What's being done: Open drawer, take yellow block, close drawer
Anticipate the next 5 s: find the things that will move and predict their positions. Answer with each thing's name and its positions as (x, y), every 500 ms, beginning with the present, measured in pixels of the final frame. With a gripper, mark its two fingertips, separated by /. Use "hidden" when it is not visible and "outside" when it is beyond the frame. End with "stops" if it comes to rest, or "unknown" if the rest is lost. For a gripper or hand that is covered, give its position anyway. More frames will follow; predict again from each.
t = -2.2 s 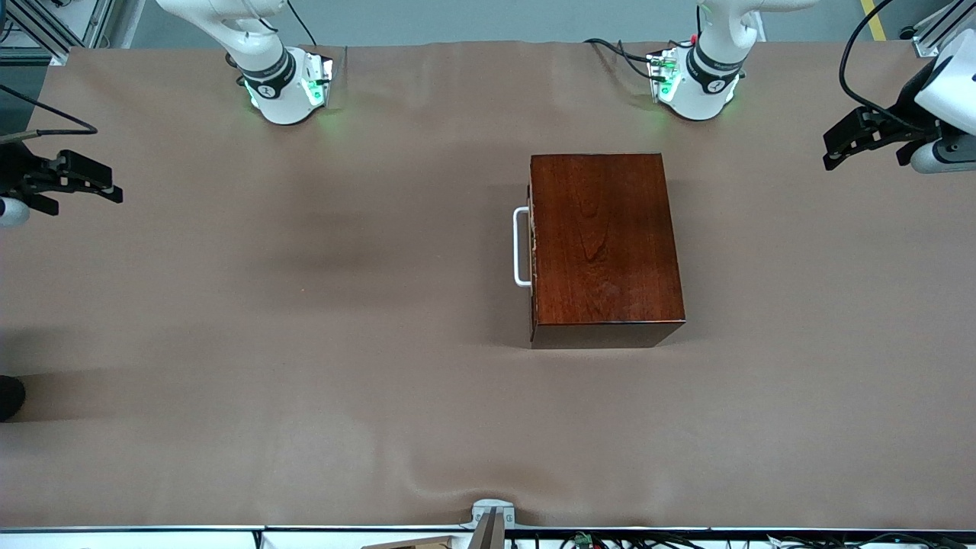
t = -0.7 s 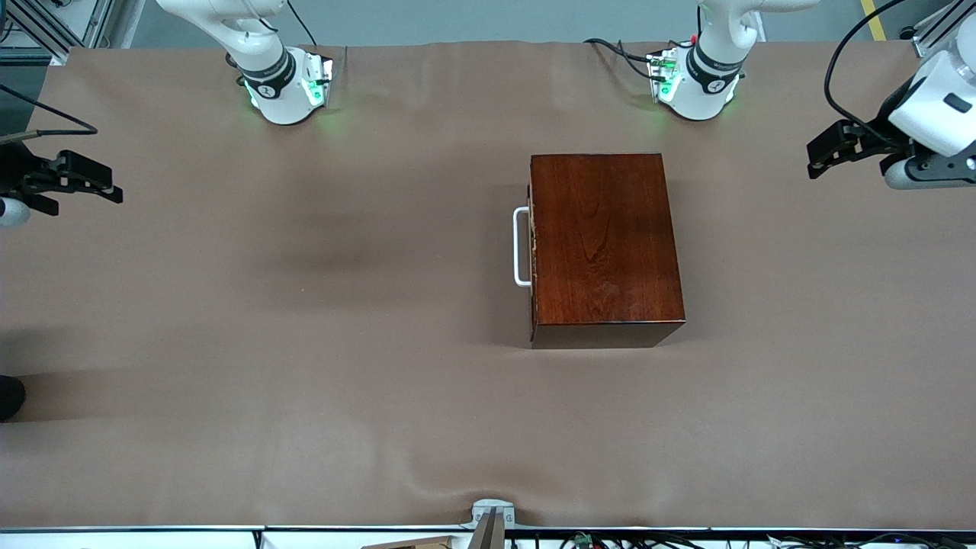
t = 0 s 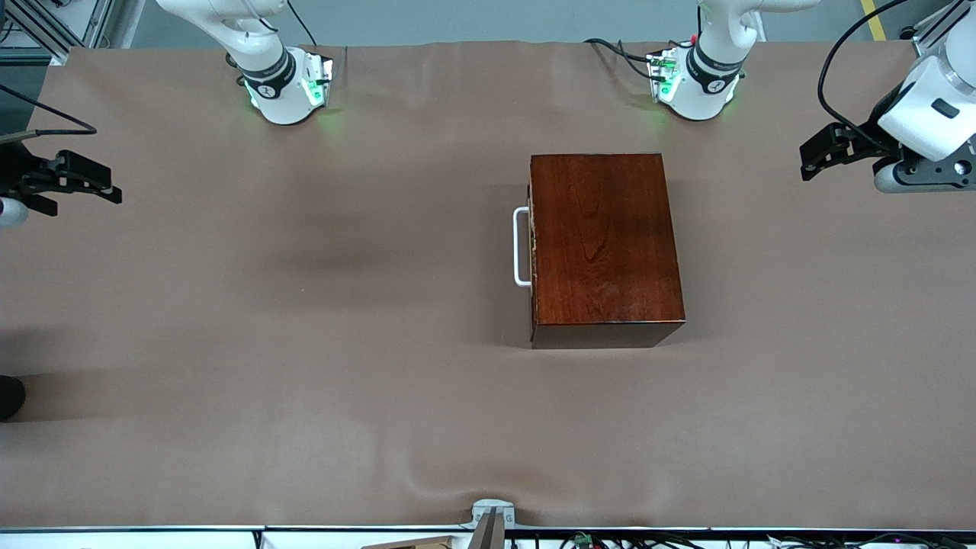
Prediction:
robot's left gripper: (806, 175)/(872, 173) (805, 175)/(871, 173) (757, 175)/(820, 177) (618, 192)/(677, 191) (517, 213)/(570, 207) (465, 228)/(511, 220) (464, 240)/(507, 233) (471, 243)/(512, 236) stops
robot's right gripper: (58, 209)/(118, 197) (60, 211)/(120, 199) (61, 212)/(120, 200) (60, 213)/(119, 201) (66, 218)/(124, 207) (71, 227)/(128, 216) (61, 225)/(120, 213) (44, 215)/(104, 205) stops

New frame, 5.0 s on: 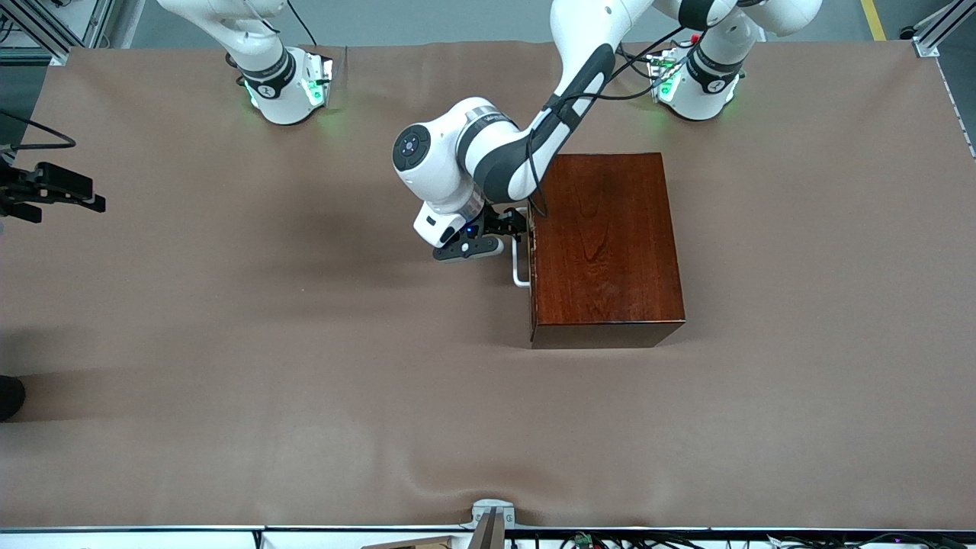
wooden drawer with white handle: (593, 250) (578, 250) (562, 250) (552, 250) (549, 250) (544, 250) (538, 250) stops
yellow block: hidden hidden (531, 235) (523, 235) (520, 235) (515, 235) (509, 235) stops
robot's left gripper: (477, 245)/(516, 238) (459, 244)/(499, 238) (442, 244)/(483, 239) (428, 245)/(470, 240) (427, 247)/(469, 240) (427, 248)/(469, 241) (418, 246)/(460, 240) (410, 245)/(453, 240) (403, 243)/(447, 238) (408, 226)/(456, 219) (552, 207)/(612, 193)
robot's right gripper: (42, 215)/(102, 206) (49, 221)/(107, 211) (49, 225)/(107, 216) (40, 226)/(100, 218) (37, 227)/(98, 219) (36, 227)/(96, 219) (35, 226)/(96, 219) (35, 226)/(96, 219) (35, 226)/(96, 219) (47, 219)/(106, 222) (119, 204)/(176, 216)

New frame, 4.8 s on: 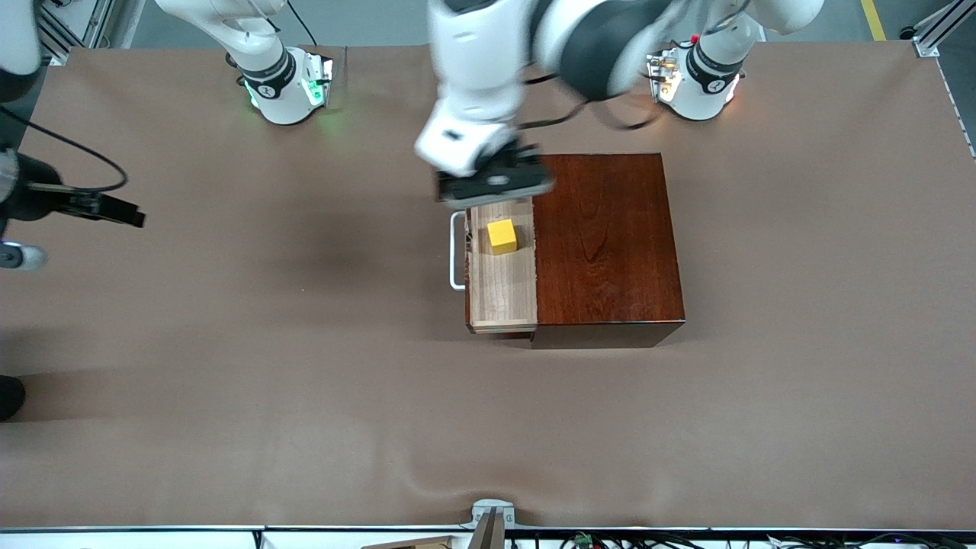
yellow block: (502, 236) (502, 236) (502, 236) (502, 236) (502, 236) (502, 236) (501, 237) (499, 238) (497, 237) (494, 236) (475, 245)
robot's left gripper: (460, 211)/(515, 200) (621, 208)/(685, 195) (763, 202)/(829, 196) (799, 180)/(861, 177) (800, 179)/(862, 176) (802, 181)/(864, 177) (786, 183)/(849, 181) (786, 183)/(848, 181) (787, 183)/(850, 181) (790, 183)/(852, 181) (760, 173)/(824, 176)
robot's right gripper: (82, 210)/(140, 220) (161, 197)/(216, 213) (283, 180)/(331, 209) (387, 186)/(417, 226) (455, 198)/(474, 240) (491, 202)/(504, 244) (497, 206)/(511, 245) (500, 210)/(514, 248) (504, 220)/(512, 242) (504, 222)/(511, 245) (486, 224)/(492, 250)

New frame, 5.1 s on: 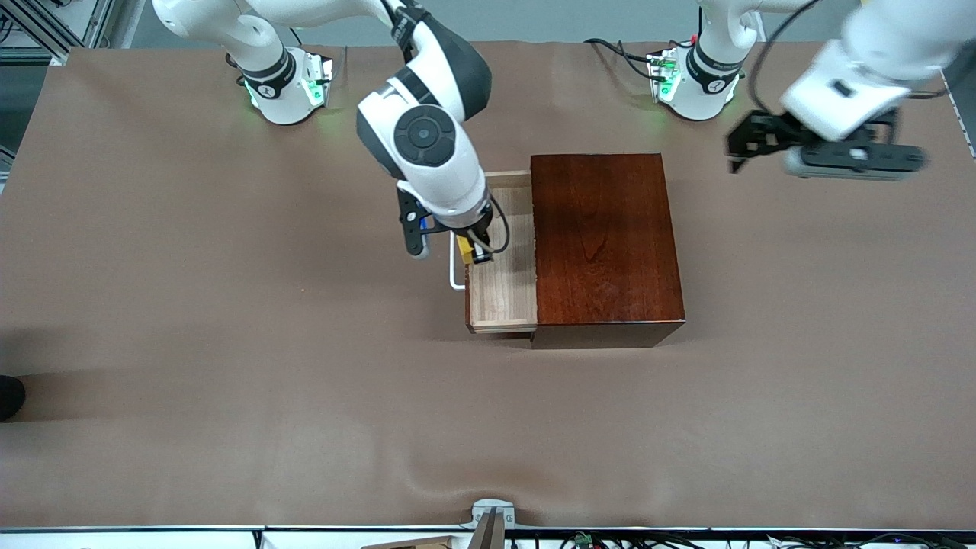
wooden drawer with white handle: (531, 250) (531, 250) (531, 250) (531, 250) (534, 250) (541, 250) (548, 250) (577, 250) (593, 250) stops
yellow block: (470, 247) (423, 255) (350, 268) (290, 280) (263, 285) (270, 284) (277, 283) stops
robot's left gripper: (731, 169)/(795, 173) (577, 194)/(633, 186) (472, 223)/(519, 204) (399, 249)/(434, 224) (407, 270)/(429, 239) (423, 277)/(442, 244) (439, 277)/(456, 242) (473, 277)/(489, 240) (496, 278)/(510, 239) (479, 276)/(495, 238) (511, 271)/(535, 228)
robot's right gripper: (480, 228)/(486, 254) (430, 230)/(442, 256) (351, 252)/(368, 276) (271, 271)/(292, 290) (243, 279)/(267, 293) (250, 274)/(274, 280) (264, 271)/(287, 276) (267, 271)/(289, 276) (255, 266)/(293, 274) (216, 268)/(258, 277) (154, 262)/(202, 273)

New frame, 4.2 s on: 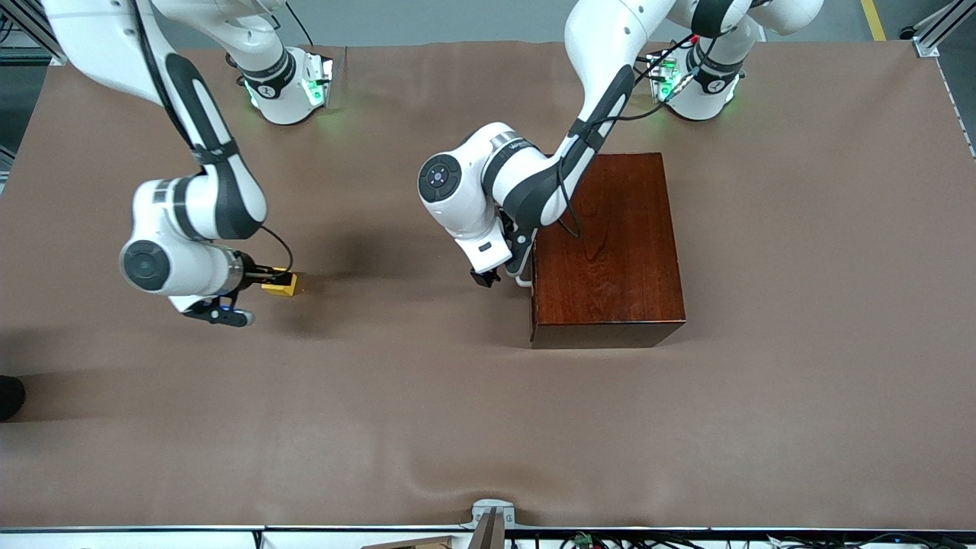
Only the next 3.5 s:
robot's left gripper: (496, 277)/(510, 239) (470, 269)/(489, 230) (558, 272)/(586, 228) (688, 253)/(736, 221) (816, 209)/(873, 198) (824, 174)/(886, 168) (830, 170)/(893, 170) (815, 166)/(881, 166)
robot's right gripper: (245, 269)/(285, 276) (191, 267)/(236, 278) (136, 251)/(187, 258) (77, 195)/(136, 196) (51, 170)/(115, 174) (34, 180)/(100, 184) stops

